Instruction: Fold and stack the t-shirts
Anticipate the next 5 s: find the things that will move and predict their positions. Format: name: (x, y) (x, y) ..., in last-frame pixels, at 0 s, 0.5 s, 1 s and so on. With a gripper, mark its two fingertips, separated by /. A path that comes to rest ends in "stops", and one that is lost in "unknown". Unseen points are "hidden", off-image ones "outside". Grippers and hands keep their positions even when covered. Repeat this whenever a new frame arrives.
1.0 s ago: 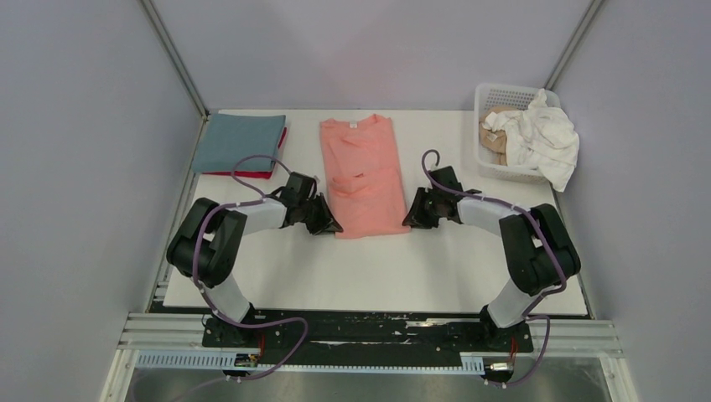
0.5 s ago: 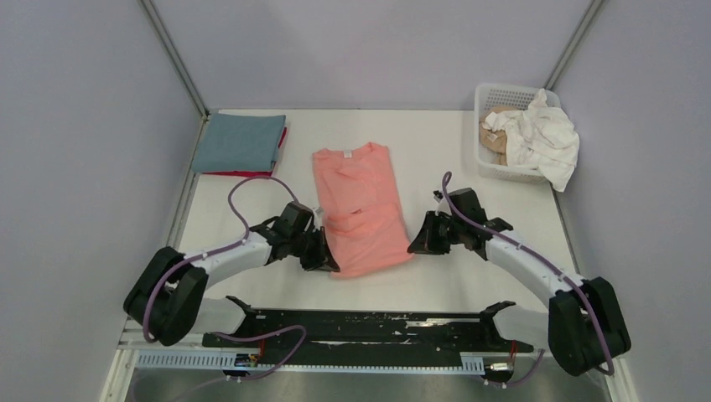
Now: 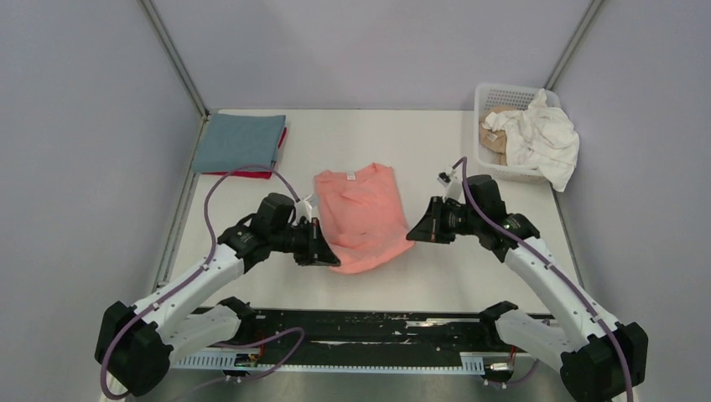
salmon pink t-shirt: (362, 218) (365, 206) (363, 200) (358, 194) stops
robot's left gripper: (339, 262)/(339, 262) (335, 211)/(335, 211) (330, 185)/(330, 185) (321, 177)/(324, 174) (299, 168)/(318, 149) (322, 174)/(343, 159) (315, 174)/(335, 159) (317, 174)/(339, 161) (330, 221)/(351, 208) (304, 203)/(328, 191) (308, 201)/(330, 190)
robot's right gripper: (408, 236)/(408, 236) (403, 186)/(404, 186) (394, 165)/(395, 165) (385, 158)/(387, 159) (376, 151)/(397, 159) (359, 148)/(375, 158) (359, 153)/(375, 164) (366, 158)/(384, 164) (370, 193)/(387, 204) (401, 182)/(426, 189) (427, 185)/(456, 195)

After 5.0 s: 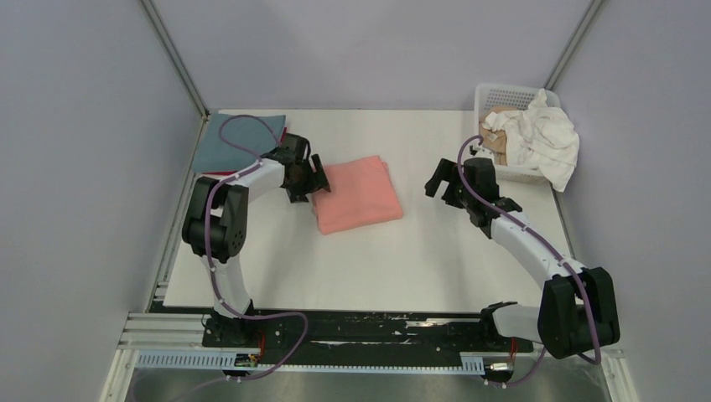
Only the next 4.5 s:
salmon pink t-shirt: (357, 193) (355, 190) (309, 161) (278, 148) (277, 120) (266, 124) (254, 133) (246, 138) stops
robot's left gripper: (309, 200)/(331, 190) (330, 191)/(330, 191) (291, 138)/(291, 138) (263, 122)/(263, 122) (259, 94)/(259, 94) (247, 102)/(247, 102) (230, 119)/(230, 119) (201, 114)/(232, 110) (268, 174)/(297, 167) (274, 231)/(300, 223)
robot's right gripper: (427, 185)/(457, 195) (432, 188)/(462, 198) (434, 188)/(464, 198) (434, 192)/(463, 203) (435, 194)/(464, 205) (436, 197)/(466, 208) (437, 198)/(467, 210) (442, 196)/(472, 209) (448, 205)/(478, 219) (447, 219)/(475, 232)

